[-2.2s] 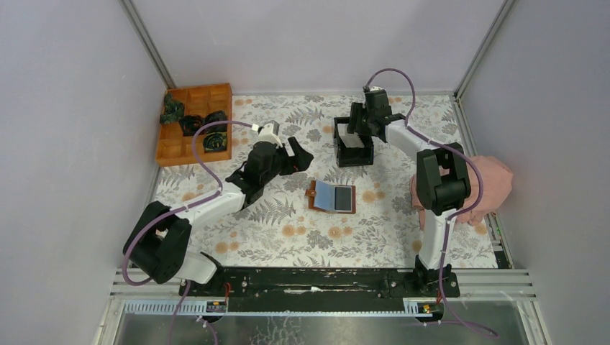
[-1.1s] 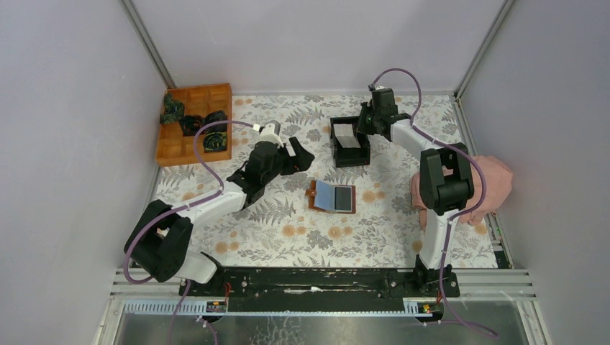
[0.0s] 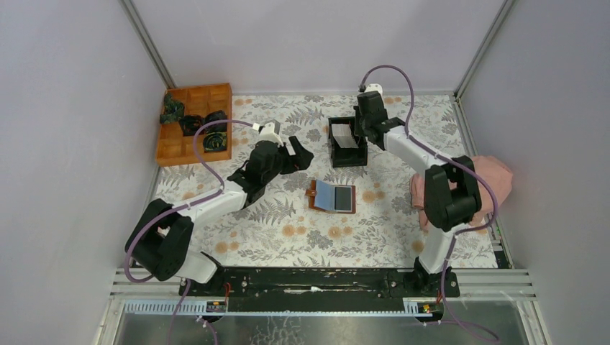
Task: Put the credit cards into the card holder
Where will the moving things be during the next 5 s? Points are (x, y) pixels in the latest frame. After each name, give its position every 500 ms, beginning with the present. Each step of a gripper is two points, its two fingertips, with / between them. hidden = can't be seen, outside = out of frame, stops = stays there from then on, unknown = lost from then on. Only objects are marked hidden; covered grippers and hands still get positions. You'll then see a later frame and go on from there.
black credit card: hidden (365, 137) (350, 171) (339, 170) (335, 169) (334, 169) (331, 169) (338, 191) (337, 206) stops
robot's left gripper: (292, 156)/(312, 153) (295, 152)/(313, 151) (313, 177)/(322, 178) (318, 184)/(325, 185) (325, 175)/(330, 175) (330, 170)/(330, 170) (326, 170)/(326, 170) (334, 190)/(334, 190) (332, 204)/(332, 204) stops
robot's right gripper: (361, 127)/(361, 127) (372, 131)/(372, 131) (357, 172)/(357, 172) (353, 169)/(353, 169) (349, 169)/(349, 169) (348, 170)/(348, 170) (348, 176)/(354, 177) (350, 182)/(360, 180) (347, 197)/(356, 193) (341, 203)/(348, 199) (339, 205)/(340, 205)

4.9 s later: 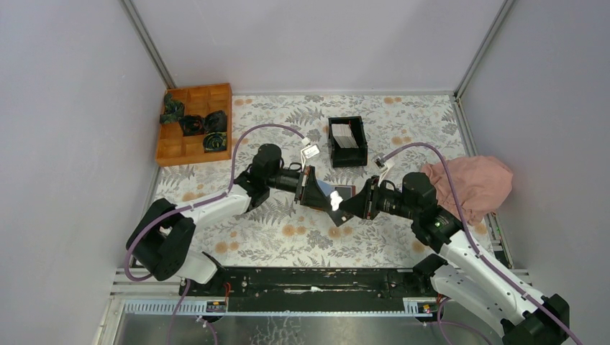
black credit card: (339, 210) (337, 210) (341, 202) (343, 197) (343, 196) (342, 195) (342, 195) (340, 196) stops
robot's left gripper: (334, 207)/(334, 207) (333, 196)/(335, 200) (320, 176)/(327, 177) (327, 185)/(331, 186) (326, 189)/(326, 189) (321, 190)/(321, 190) (315, 196)/(315, 196) (315, 197)/(315, 197) (313, 197)/(313, 197) (310, 196)/(310, 196) (309, 203)/(309, 203)
robot's right gripper: (340, 205)/(341, 204) (338, 205)/(338, 205) (342, 197)/(342, 197) (347, 196)/(347, 196) (345, 193)/(345, 193) (342, 191)/(342, 191) (340, 192)/(340, 192) (338, 193)/(338, 193) (333, 197)/(333, 197) stops

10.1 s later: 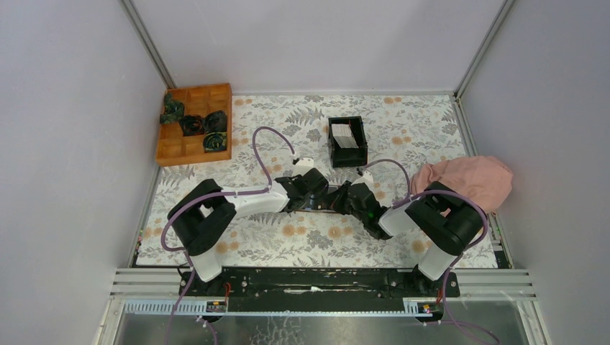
black credit card: (325, 200) (323, 200) (320, 198) hidden hidden hidden hidden hidden hidden hidden (311, 193)
robot's left gripper: (298, 200)/(298, 200) (298, 200)/(298, 200) (296, 200)/(296, 200) (297, 200)/(297, 200) (295, 199)/(295, 199) (294, 201)/(294, 201) (294, 199)/(294, 199) (296, 196)/(296, 196) (290, 209)/(290, 209) (283, 213)/(283, 213) (278, 204)/(279, 204)
robot's right gripper: (324, 198)/(324, 198) (323, 199)/(323, 199) (312, 196)/(317, 197) (307, 195)/(317, 197) (300, 193)/(315, 195) (298, 191)/(313, 193) (298, 191)/(313, 193) (298, 191)/(313, 193) (296, 189)/(312, 191) (299, 190)/(315, 191) (299, 190)/(319, 192)

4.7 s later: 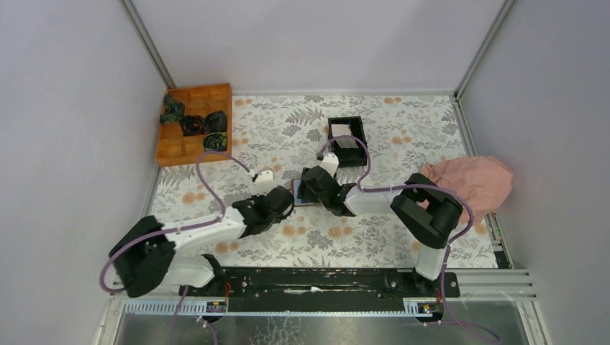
black credit card: (306, 192) (314, 194) (317, 195) hidden hidden hidden hidden hidden hidden (333, 198) (333, 198)
brown card holder with blue sleeves: (315, 192) (320, 193) (325, 194) (322, 193) (323, 193) (324, 193) (326, 193) hidden (341, 196) stops
robot's left gripper: (278, 211)/(278, 211) (280, 204)/(281, 204) (280, 199)/(281, 199) (282, 198)/(283, 198) (280, 200)/(281, 199) (280, 198)/(281, 197) (279, 197)/(280, 197) (276, 199)/(280, 198) (274, 194)/(280, 191) (280, 181)/(296, 176) (283, 170)/(299, 166)
robot's right gripper: (301, 190)/(317, 192) (301, 191)/(322, 192) (308, 193)/(329, 193) (307, 195)/(328, 193) (308, 192)/(327, 191) (310, 192)/(327, 191) (313, 192)/(333, 191) (323, 199)/(346, 196) (323, 192)/(346, 189) (339, 151)/(362, 150) (339, 128)/(359, 128)

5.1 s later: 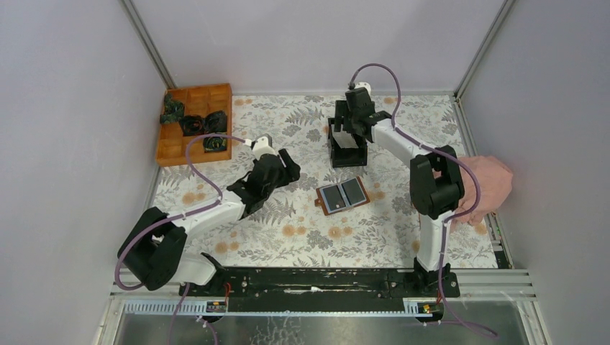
robot's right gripper: (338, 125)/(358, 126) (341, 118)/(357, 118) (344, 122)/(356, 122) (346, 125)/(355, 125) (348, 126)/(353, 126) (349, 126)/(352, 126) (352, 125)/(353, 125) (352, 125)/(353, 125) (352, 124)/(354, 124) (352, 124)/(353, 124) (359, 125)/(359, 125)

